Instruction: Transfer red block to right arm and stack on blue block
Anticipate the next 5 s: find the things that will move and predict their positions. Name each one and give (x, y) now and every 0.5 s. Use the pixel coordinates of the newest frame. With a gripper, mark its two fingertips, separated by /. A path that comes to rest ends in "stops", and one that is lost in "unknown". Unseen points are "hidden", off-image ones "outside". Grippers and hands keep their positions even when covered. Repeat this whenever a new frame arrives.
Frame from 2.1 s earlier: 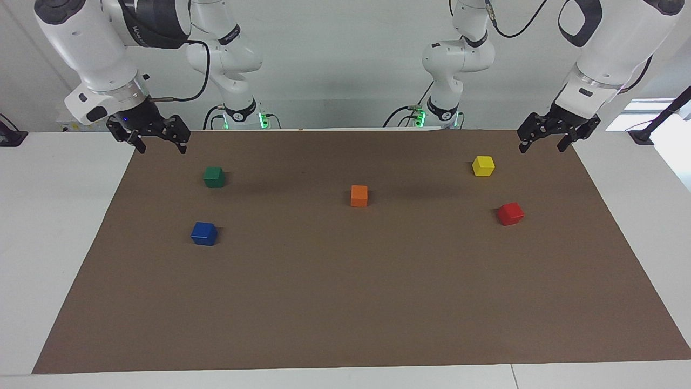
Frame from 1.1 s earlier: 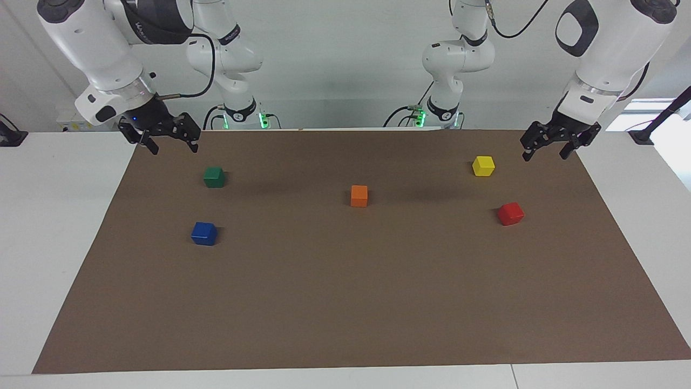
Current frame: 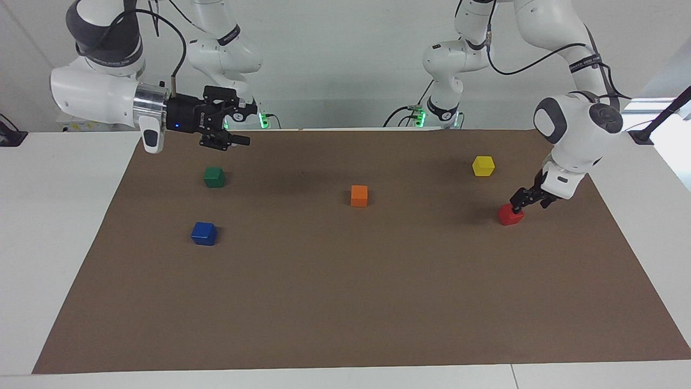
red block: (511, 214) (511, 214) (512, 214) (513, 215) (501, 208) (460, 174) (414, 147) (380, 143) (365, 149) stops
robot's left gripper: (516, 212)/(543, 206) (506, 216)/(531, 210) (500, 215)/(524, 209) (499, 215)/(519, 211) (500, 215)/(513, 210) (454, 178)/(461, 169) (405, 140)/(406, 127) (378, 153)/(375, 139) (366, 158)/(358, 143) (365, 162)/(356, 147) (365, 164)/(356, 150)
robot's right gripper: (250, 140)/(257, 111) (296, 143)/(288, 115) (312, 131)/(291, 108) (329, 140)/(307, 120) (347, 155)/(325, 135) (348, 162)/(327, 143) (359, 161)/(338, 142) (360, 163)/(340, 147) (372, 162)/(353, 146) (372, 162)/(355, 147) (372, 161)/(360, 151)

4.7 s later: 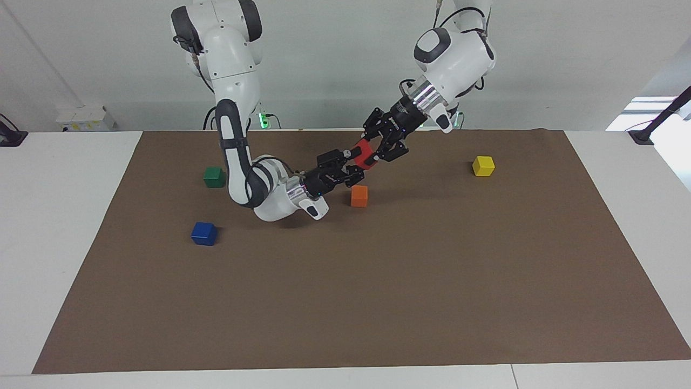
red block: (364, 153) (364, 155) (366, 159) (365, 165) (354, 168) (296, 183) (234, 196) (189, 202) (183, 221) (191, 230) (193, 229)
robot's left gripper: (366, 164)/(357, 149) (365, 164)/(356, 150) (368, 165)/(353, 141) (400, 173)/(385, 148) (445, 176)/(437, 153) (475, 162)/(492, 149) (495, 147)/(526, 140) (507, 142)/(540, 135) (506, 150)/(539, 144) stops
robot's right gripper: (373, 160)/(361, 150) (372, 161)/(360, 151) (373, 166)/(363, 155) (373, 173)/(364, 161) (370, 176)/(365, 163) (301, 196)/(302, 184) (225, 203)/(238, 194) (173, 212)/(192, 207) (171, 228)/(192, 228) (183, 237)/(202, 236) (183, 235)/(203, 235)

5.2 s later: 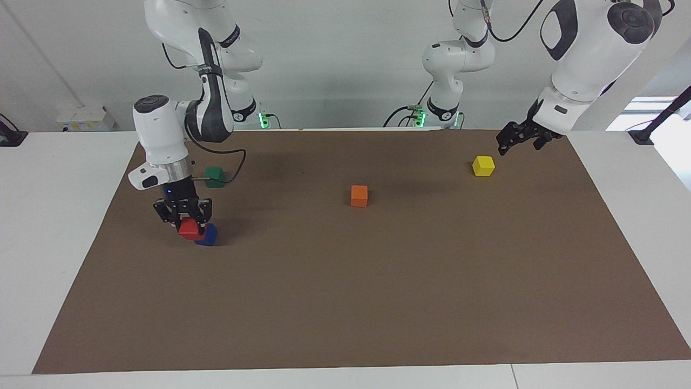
robot's right gripper: (182, 233)/(201, 233) (183, 231)/(202, 231) (186, 231)/(204, 231) (188, 230)/(206, 231) (188, 230)/(206, 231) (184, 226)/(211, 227) (180, 218)/(209, 219) (170, 192)/(204, 192) (156, 165)/(194, 165) (145, 151)/(185, 149) (146, 148)/(185, 147)

